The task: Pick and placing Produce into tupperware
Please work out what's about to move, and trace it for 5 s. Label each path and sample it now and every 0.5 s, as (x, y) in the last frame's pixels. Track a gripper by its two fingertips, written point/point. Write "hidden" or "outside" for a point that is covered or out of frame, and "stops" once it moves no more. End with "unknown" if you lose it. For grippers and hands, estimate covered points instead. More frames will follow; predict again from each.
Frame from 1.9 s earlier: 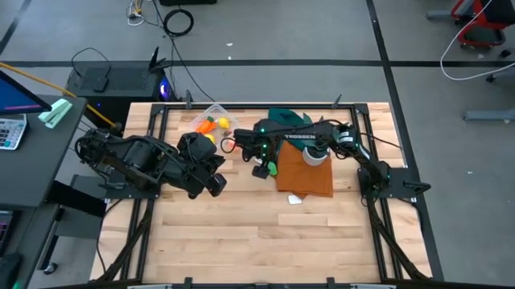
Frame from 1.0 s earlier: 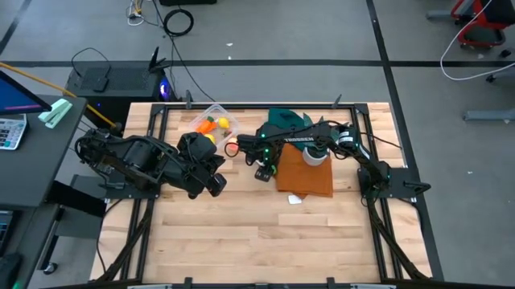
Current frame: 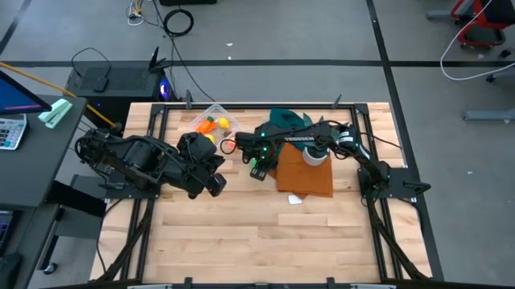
green toy pear: (255, 164) (257, 169) (257, 177) (257, 171) (260, 173) (260, 173) (259, 174) (257, 173) (247, 159) (232, 137) (216, 115)
robot's right gripper: (264, 171)/(266, 168) (265, 176)/(268, 165) (259, 185)/(254, 169) (259, 179)/(255, 164) (265, 183)/(261, 168) (261, 183)/(258, 170) (260, 181)/(258, 173) (259, 180)/(258, 172) (245, 170)/(243, 161) (227, 143)/(229, 135) (214, 119)/(218, 112)

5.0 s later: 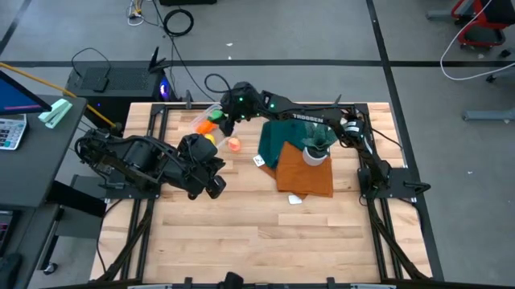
green toy pear: (216, 115) (215, 118) (217, 123) (222, 126) (223, 126) (220, 137) stops
robot's left gripper: (223, 161)/(225, 163) (223, 161)/(225, 164) (223, 162)/(225, 164) (223, 162)/(225, 164) (223, 162)/(225, 164) (223, 162)/(225, 164) (223, 161)/(225, 164) (222, 161)/(225, 165) (213, 155)/(215, 158) (202, 150)/(204, 153) (202, 144)/(204, 147)
robot's right gripper: (214, 119)/(218, 112) (210, 121)/(213, 116) (213, 127)/(217, 121) (218, 130)/(222, 124) (220, 131)/(224, 124) (218, 129)/(223, 121) (224, 128)/(229, 118) (244, 142)/(246, 131) (228, 180)/(230, 169) (240, 170)/(244, 162) (248, 153)/(253, 146)

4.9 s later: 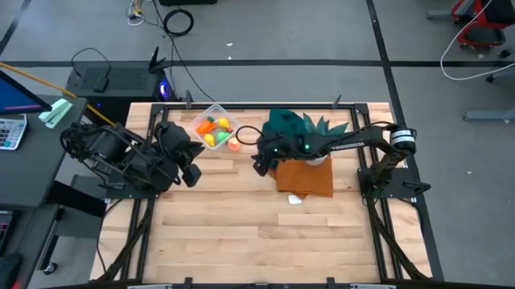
robot's left gripper: (202, 145)/(204, 148) (203, 137)/(205, 141) (201, 129)/(205, 132) stops
robot's right gripper: (252, 156)/(257, 149) (238, 143)/(243, 135) (234, 155)/(239, 144) (233, 157)/(238, 143) (233, 153)/(239, 138) (229, 152)/(236, 139) (228, 154)/(235, 141) (225, 150)/(232, 139) (226, 150)/(232, 141) (228, 149)/(232, 143) (229, 157)/(232, 149)

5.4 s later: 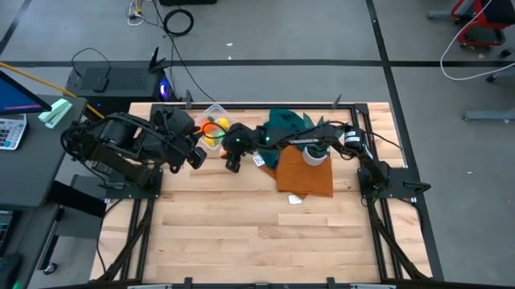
pink toy peach: (225, 151) (214, 128) (219, 124) (220, 125) (217, 127) (214, 129) stops
robot's left gripper: (200, 128)/(204, 132) (200, 129)/(204, 133) (201, 129)/(205, 133) (201, 129)/(205, 133) (201, 130)/(205, 134) (201, 130)/(205, 134) (194, 127)/(197, 131) (187, 117)/(190, 120) (193, 103)/(196, 106) (192, 95)/(195, 97) (192, 92)/(194, 94)
robot's right gripper: (222, 155)/(225, 148) (212, 131)/(215, 123) (215, 127)/(219, 121) (216, 128)/(221, 122) (217, 129)/(221, 122) (214, 128)/(219, 119) (223, 119)/(223, 118) (251, 129)/(251, 129) (293, 135)/(293, 135) (323, 133)/(323, 133) (332, 138)/(332, 138)

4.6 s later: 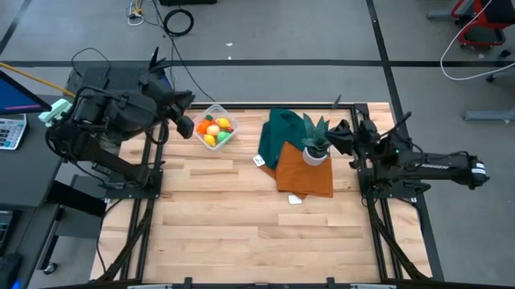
robot's right gripper: (325, 133)/(325, 133) (334, 139)/(334, 139) (356, 133)/(356, 133) (351, 137)/(351, 137) (342, 142)/(342, 142) (337, 146)/(337, 146) (331, 151)/(331, 151) (320, 162)/(320, 162) (319, 166)/(319, 166) stops

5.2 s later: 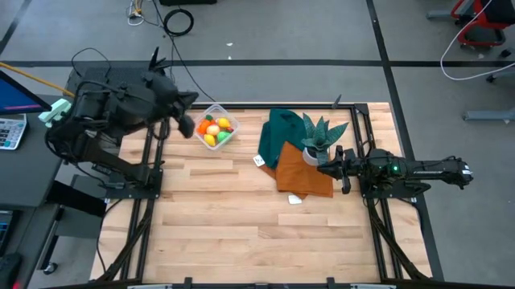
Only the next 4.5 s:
robot's left gripper: (198, 93)/(198, 94) (150, 88)/(151, 88) (150, 115)/(150, 115) (156, 138)/(156, 139) (168, 150)/(168, 151) (187, 154)/(187, 155) (197, 160)/(197, 160) (199, 166)/(199, 166) (200, 160)/(200, 160) (204, 170)/(204, 170)

